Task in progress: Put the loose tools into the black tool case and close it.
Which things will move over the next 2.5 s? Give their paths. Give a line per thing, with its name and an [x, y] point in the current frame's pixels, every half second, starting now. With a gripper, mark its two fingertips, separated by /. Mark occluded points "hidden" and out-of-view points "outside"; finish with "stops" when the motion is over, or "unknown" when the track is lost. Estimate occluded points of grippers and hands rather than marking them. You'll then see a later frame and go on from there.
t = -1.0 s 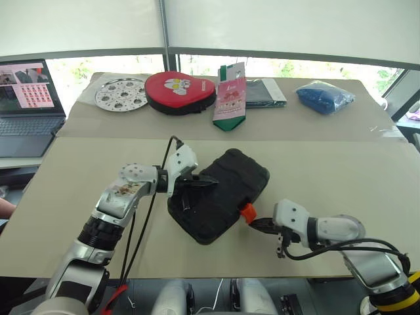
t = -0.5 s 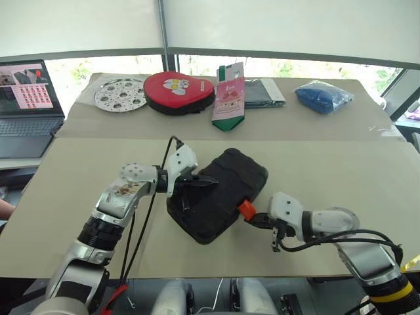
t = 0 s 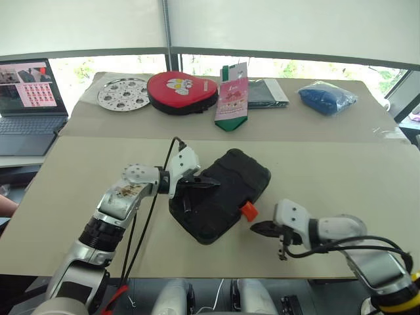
orange tool case latch: [249, 211] [247, 210] [244, 209] [242, 207] [239, 207] [238, 206]
right gripper: [250, 227]/[251, 229] [252, 223]/[252, 225] [245, 215]/[245, 217] [241, 213]/[241, 215] [237, 214]/[237, 216] [236, 213]/[236, 215]

